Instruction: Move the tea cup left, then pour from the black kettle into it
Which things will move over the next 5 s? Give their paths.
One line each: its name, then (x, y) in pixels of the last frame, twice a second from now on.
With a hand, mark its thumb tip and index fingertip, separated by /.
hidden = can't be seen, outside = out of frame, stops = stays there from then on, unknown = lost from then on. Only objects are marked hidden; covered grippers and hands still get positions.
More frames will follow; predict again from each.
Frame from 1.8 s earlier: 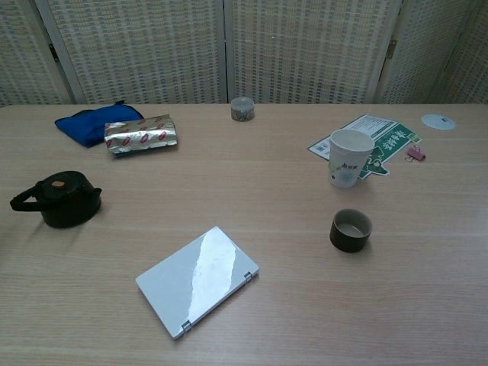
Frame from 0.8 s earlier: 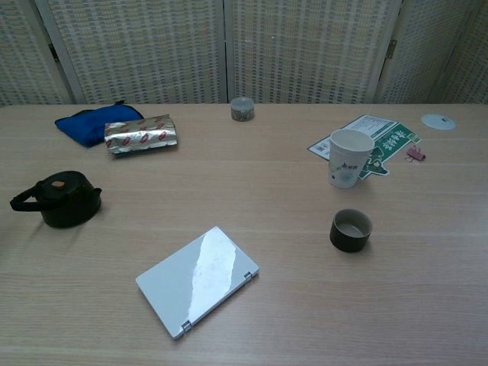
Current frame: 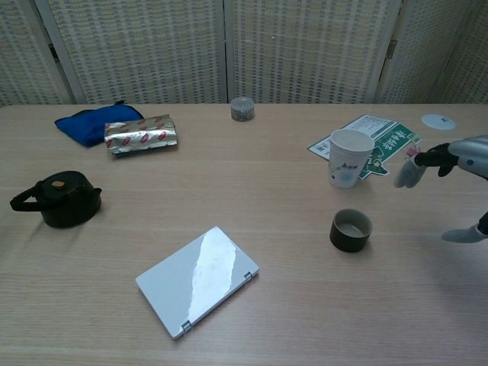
small dark tea cup: (351, 230) (351, 230) (351, 230) (352, 231) (339, 225) (283, 207) (233, 193) (206, 194) (199, 197) (196, 200) (192, 197)
right robot hand: (443, 236)/(407, 186) (398, 242)/(367, 197) (378, 243)/(349, 203) (364, 246)/(341, 213) (350, 239)/(329, 208) (294, 220)/(272, 191) (242, 204)/(220, 177) (215, 204)/(195, 179) (206, 207)/(188, 183) (203, 209)/(185, 185) (208, 196)/(183, 166)

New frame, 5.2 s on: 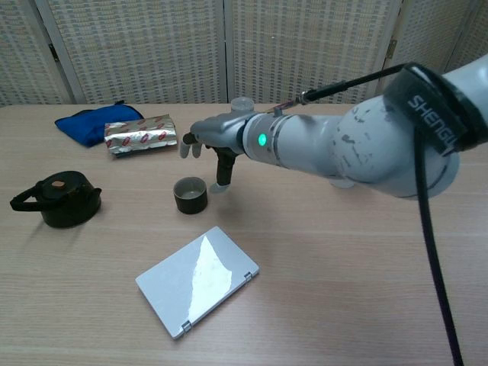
right robot hand: (210, 190)/(183, 157) (320, 148)/(288, 112) (448, 136)/(409, 95) outside outside outside outside outside outside outside outside
left robot hand: outside outside outside outside (9, 205)/(20, 160) (48, 205)/(45, 177) (67, 201)/(65, 179) (69, 204)/(66, 182) (48, 201)/(50, 178) (44, 194)/(35, 169) (48, 197)/(35, 181)

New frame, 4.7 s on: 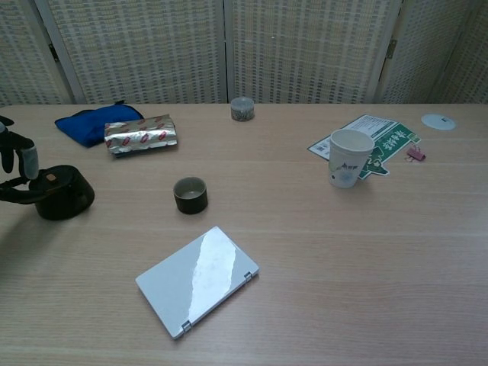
black kettle: (59, 192) (59, 192) (59, 192) (59, 192) (59, 192) (59, 193) (58, 195) (56, 199) (50, 200) (38, 199) (24, 195)
left robot hand: (46, 194)/(32, 178) (49, 199)/(38, 183) (50, 199)/(41, 184) (45, 204)/(37, 190) (44, 210)/(34, 196) (45, 219)/(35, 206) (46, 229)/(29, 218) (47, 232)/(20, 221) (50, 209)/(16, 206) (50, 182)/(11, 184) (46, 158)/(6, 159)

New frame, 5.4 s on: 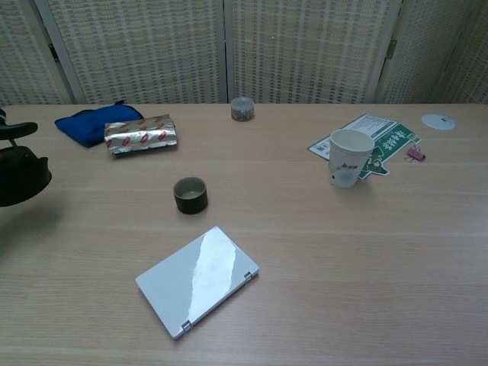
black kettle: (16, 174) (19, 165) (29, 155) (71, 149) (108, 149) (135, 152) (157, 153) (157, 149) (153, 146) (150, 144) (147, 143)
left robot hand: (36, 127)/(0, 130) (32, 123)/(0, 122) (48, 121)/(4, 115) (92, 119)/(44, 109) (132, 125)/(90, 115) (164, 134)/(125, 124) (190, 141)/(153, 131) (190, 144)/(156, 135) (186, 147)/(154, 140) (183, 146)/(152, 140) (181, 146)/(150, 139)

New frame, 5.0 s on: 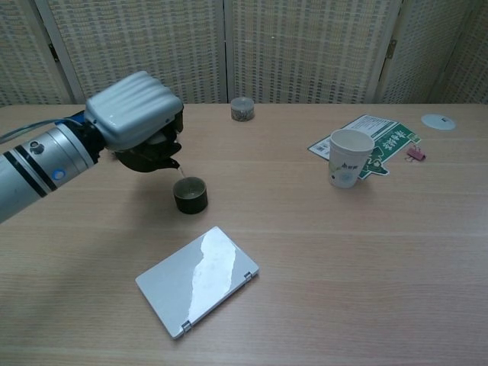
black kettle: (147, 143) (147, 143) (149, 144) (152, 146) (156, 147) (131, 145) (93, 155) (65, 174) (57, 188) (59, 196) (59, 200)
left robot hand: (181, 146)/(150, 139) (180, 146)/(150, 139) (181, 147)/(151, 139) (184, 144)/(151, 135) (181, 128)/(142, 119) (147, 100)/(107, 102) (114, 101)/(75, 111) (92, 130)/(56, 137) (86, 152)/(51, 155) (85, 163)/(54, 163) (82, 157)/(65, 162)

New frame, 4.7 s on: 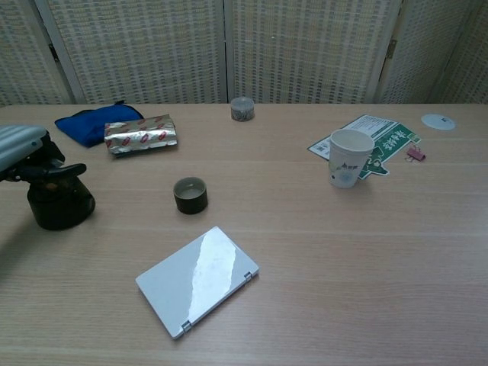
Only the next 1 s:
left robot hand: (85, 167)/(55, 166) (80, 151)/(72, 159) (39, 159)/(46, 134)

